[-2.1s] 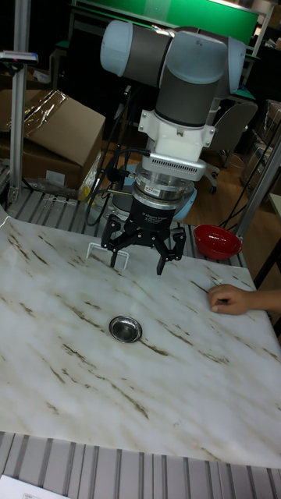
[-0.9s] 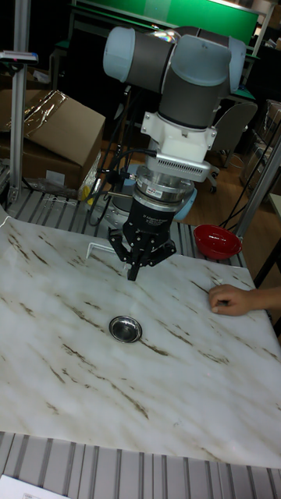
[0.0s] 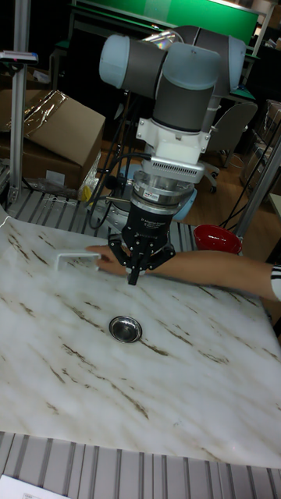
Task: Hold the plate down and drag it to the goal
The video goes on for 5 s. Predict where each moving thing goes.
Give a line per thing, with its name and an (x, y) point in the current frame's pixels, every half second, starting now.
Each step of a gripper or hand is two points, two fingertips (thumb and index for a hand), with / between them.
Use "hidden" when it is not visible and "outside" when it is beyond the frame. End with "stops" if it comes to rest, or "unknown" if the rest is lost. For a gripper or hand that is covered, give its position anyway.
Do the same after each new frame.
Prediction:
white miniature soccer goal: (76, 260) (48, 282) (30, 298) stops
black two-finger gripper: (130, 284)/(134, 285) (133, 286)/(137, 286) (137, 287)/(141, 288) (138, 288)/(142, 289) (138, 287)/(142, 287) (142, 298)/(146, 298) (151, 328)/(155, 328) (154, 346)/(157, 347) (144, 346)/(147, 347) (133, 341)/(136, 342) (131, 336)/(134, 337)
human hand: (97, 263)/(86, 249) (80, 276)/(66, 262) (80, 289)/(69, 268) (234, 326)/(227, 320) (257, 346)/(253, 344) (271, 358)/(268, 359) stops

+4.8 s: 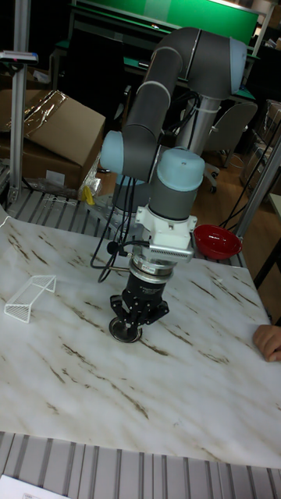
small round metal plate: (126, 329) (126, 329) (126, 329) (125, 329) (120, 325) (108, 320) (94, 315) (86, 312) stops
black two-finger gripper: (130, 336)/(133, 337) (132, 335)/(135, 336) (130, 333)/(133, 334) (122, 330)/(125, 331) (110, 325)/(113, 326) (98, 320)/(101, 321) (83, 315)/(86, 315) (71, 310)/(74, 310) (68, 307)/(72, 308) (84, 308)/(87, 309) (101, 314)/(104, 315)

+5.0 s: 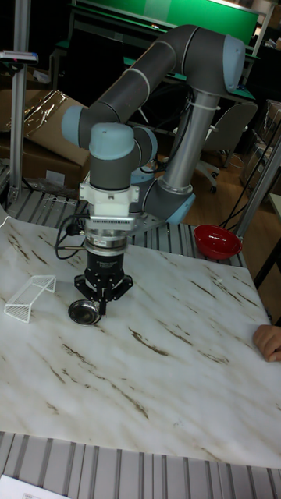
small round metal plate: (85, 312) (85, 312) (84, 312) (76, 308) (68, 304) (56, 301) (47, 300) (41, 300) (37, 299) stops
black two-finger gripper: (101, 314)/(104, 315) (108, 324)/(111, 325) (102, 326)/(105, 326) (94, 322)/(97, 322) (86, 316)/(90, 317) (75, 310)/(79, 310) (66, 307)/(69, 308) (60, 308)/(64, 309) (55, 310)/(58, 311) (60, 307)/(63, 308) (69, 297)/(72, 298)

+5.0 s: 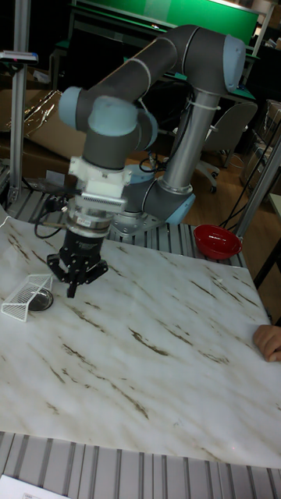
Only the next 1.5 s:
black two-finger gripper: (69, 297)/(72, 298) (87, 291)/(91, 292) (98, 278)/(102, 279) (110, 258)/(114, 259)

